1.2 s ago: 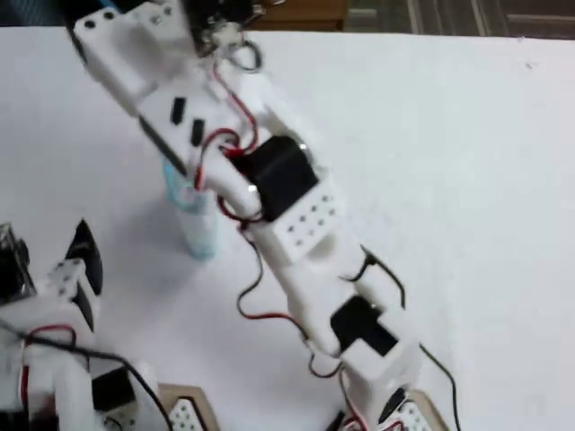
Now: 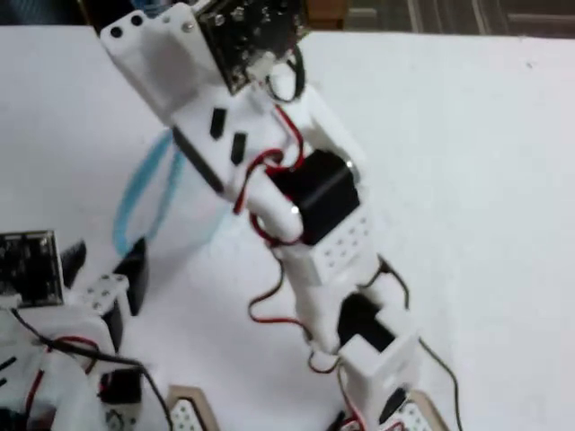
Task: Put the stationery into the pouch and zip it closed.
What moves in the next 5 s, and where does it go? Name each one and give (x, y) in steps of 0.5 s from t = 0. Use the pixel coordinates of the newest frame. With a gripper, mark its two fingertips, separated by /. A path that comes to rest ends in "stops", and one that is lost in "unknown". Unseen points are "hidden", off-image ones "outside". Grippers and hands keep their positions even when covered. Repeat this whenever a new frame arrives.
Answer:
clear pouch with blue trim: (187, 181) (186, 182) (193, 205) (243, 247) (206, 251) (202, 246) (199, 241) (182, 243) (177, 238) (245, 181) (268, 162)
left gripper: (84, 240)/(144, 237) (109, 235)/(167, 236) (128, 209)/(167, 211) (109, 203)/(146, 199) (72, 250)/(130, 244) (86, 241)/(150, 237) (100, 232)/(169, 231) (133, 243)/(163, 242) (135, 268)/(146, 267) (122, 278)/(128, 278) (121, 280)/(126, 280)
right gripper: outside (70, 0)/(86, 0) (92, 0)/(110, 0) (113, 0)/(133, 0) (142, 4)/(160, 3) (146, 3)/(165, 2) (150, 2)/(169, 0) (179, 1)/(197, 0) outside (352, 40)/(362, 38) (313, 80)/(323, 77)

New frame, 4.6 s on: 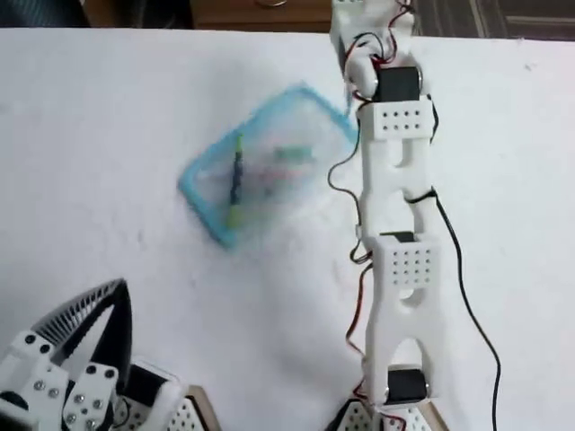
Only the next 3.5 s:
left gripper: (119, 279)/(125, 279) (121, 280)/(127, 280) (103, 229)/(142, 230) (74, 215)/(93, 210) (102, 232)/(112, 230) (124, 254)/(133, 254) (133, 264)/(141, 264) (136, 268)/(144, 268)
right gripper: (352, 40)/(362, 38) (304, 91)/(314, 87) (272, 125)/(296, 113) (295, 182)/(314, 171) (323, 277)/(333, 274) (363, 279)/(372, 277) (361, 297)/(370, 295) (361, 297)/(370, 295)

